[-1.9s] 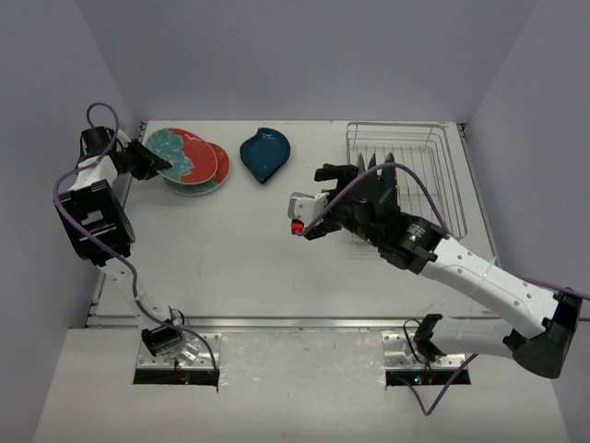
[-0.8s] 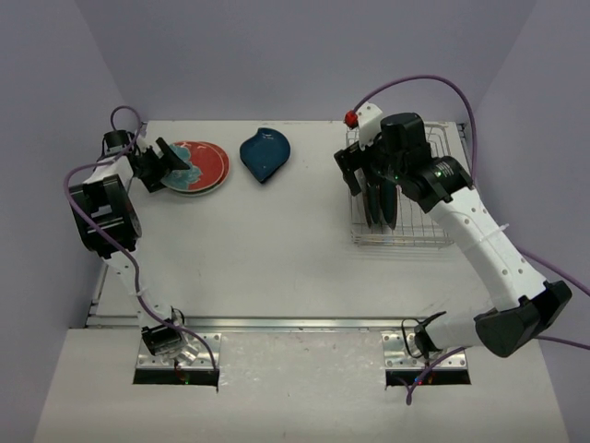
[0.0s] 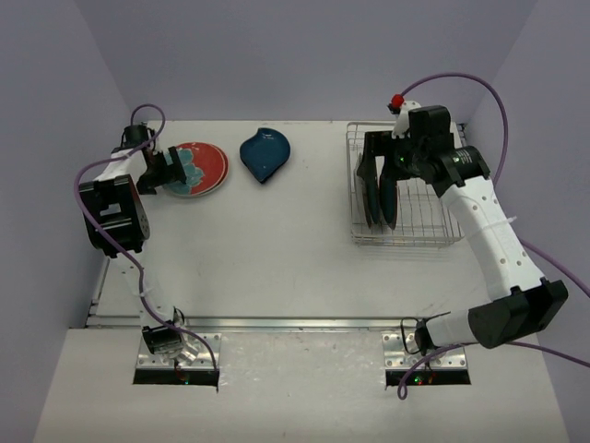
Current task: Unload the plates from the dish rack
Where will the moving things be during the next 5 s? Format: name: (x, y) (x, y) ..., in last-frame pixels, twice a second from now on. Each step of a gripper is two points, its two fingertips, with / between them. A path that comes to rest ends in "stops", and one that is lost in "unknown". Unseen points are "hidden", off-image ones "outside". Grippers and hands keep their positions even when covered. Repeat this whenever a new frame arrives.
dark teal plate with brown rim: (388, 191) (388, 191) (388, 191) (388, 191) (391, 191) (400, 184) (402, 127) (301, 196) (271, 217) (265, 219) (196, 168)
robot's left gripper: (160, 191)/(186, 183) (162, 186)/(189, 181) (168, 177)/(196, 175) (150, 135)/(183, 136) (155, 152)/(187, 151) (167, 153)/(196, 149) (190, 133)/(210, 127) (211, 151)/(223, 148) (241, 194)/(249, 196) (249, 210)/(249, 210) (178, 171)/(179, 170)
robot's right gripper: (359, 171)/(392, 169) (364, 169)/(395, 172) (372, 171)/(400, 177) (387, 180)/(402, 181) (384, 192)/(387, 192) (396, 181)/(397, 182) (389, 138)/(391, 136) (313, 212)/(312, 210) (283, 223)/(282, 222) (284, 222)/(277, 211) (313, 199)/(309, 173)

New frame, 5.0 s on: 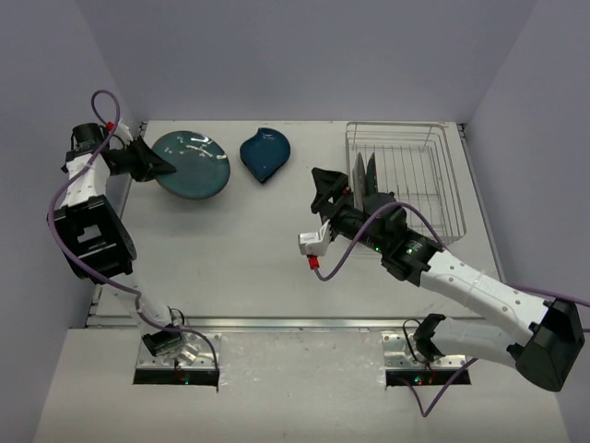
teal plate with white blossoms: (372, 189) (372, 189) (372, 189) (372, 189) (372, 189) (372, 189) (372, 189) (373, 189) (376, 190) (386, 189) (390, 154)
robot's left gripper: (176, 169)/(177, 168) (175, 166)/(176, 165) (167, 173)/(178, 164) (158, 173)/(182, 166) (151, 175)/(179, 172) (137, 157)/(168, 156) (140, 152)/(174, 153) (145, 168)/(178, 169) (146, 166)/(179, 165) (155, 165)/(186, 164) (175, 151)/(203, 150)
robot's right gripper: (316, 198)/(313, 171) (350, 190)/(365, 155) (350, 193)/(371, 161) (349, 195)/(372, 165) (351, 185)/(379, 160) (371, 169)/(402, 159) (372, 168)/(395, 168) (368, 174)/(382, 174) (375, 179)/(375, 179) (388, 175)/(388, 175) (397, 142)/(397, 142)

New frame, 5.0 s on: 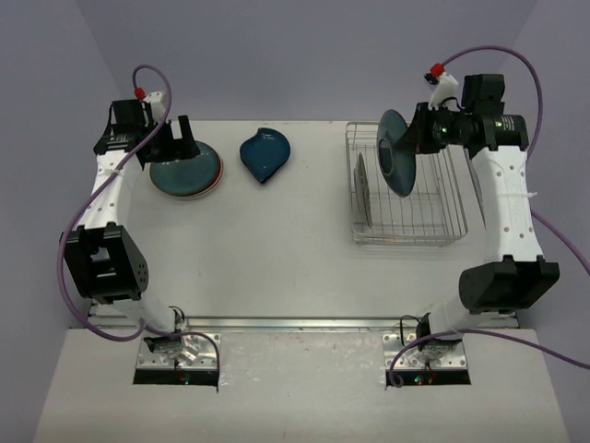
teal plate with white blossoms: (396, 153) (305, 168) (273, 221) (270, 211) (260, 207) (228, 190) (181, 162) (178, 164) (178, 167) (184, 167) (184, 167)
robot's left gripper: (171, 153)/(200, 152) (200, 133)/(218, 135) (242, 183)/(253, 190) (243, 197)/(252, 202) (249, 207)/(250, 207) (167, 177)/(167, 177) (155, 163)/(155, 162) (159, 172)/(164, 165) (150, 176)/(171, 167) (153, 175)/(180, 171) (142, 163)/(172, 160)
robot's right gripper: (396, 145)/(396, 145) (319, 187)/(319, 187) (294, 239)/(294, 239) (291, 231)/(291, 230) (293, 234)/(285, 223) (303, 215)/(297, 189) (324, 199)/(333, 163) (338, 180)/(362, 150) (341, 178)/(370, 156) (343, 178)/(374, 162) (356, 172)/(387, 165)

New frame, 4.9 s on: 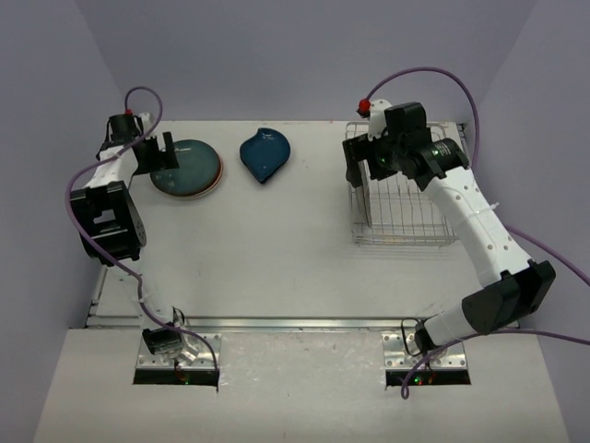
grey reindeer plate: (362, 189) (362, 189) (366, 189) (377, 175) (341, 158) (296, 199) (282, 218) (269, 208) (214, 174) (193, 164) (181, 161)
robot's left gripper: (150, 170)/(178, 166) (114, 114)/(153, 115) (123, 140)/(161, 139) (133, 144)/(168, 142) (169, 137)/(200, 136) (217, 170)/(230, 170) (238, 207)/(246, 205) (254, 214)/(255, 214) (196, 178)/(196, 177) (168, 170)/(168, 169) (167, 168)/(168, 166)
robot's right gripper: (349, 175)/(381, 163) (355, 173)/(382, 172) (353, 188)/(362, 189) (367, 182)/(369, 183) (374, 141)/(376, 140) (313, 227)/(312, 224) (297, 230)/(296, 228) (291, 226)/(291, 224) (303, 217)/(298, 197) (319, 210)/(317, 181) (330, 217)/(329, 186)

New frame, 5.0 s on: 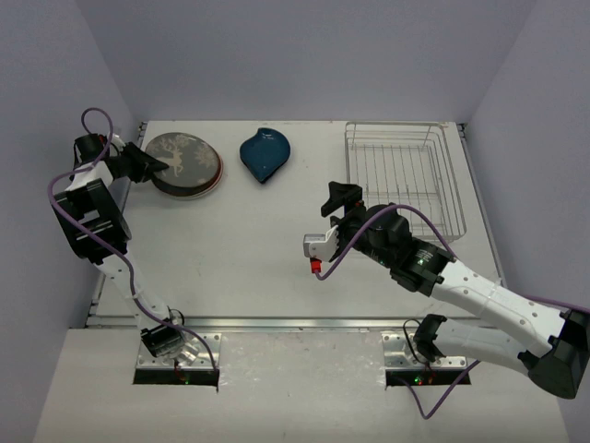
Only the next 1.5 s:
robot's left gripper: (167, 167)/(168, 166) (151, 177)/(169, 162) (156, 173)/(183, 168) (126, 144)/(161, 146)
robot's right gripper: (329, 217)/(329, 185) (329, 218)/(330, 187) (329, 217)/(331, 185) (354, 212)/(380, 185)

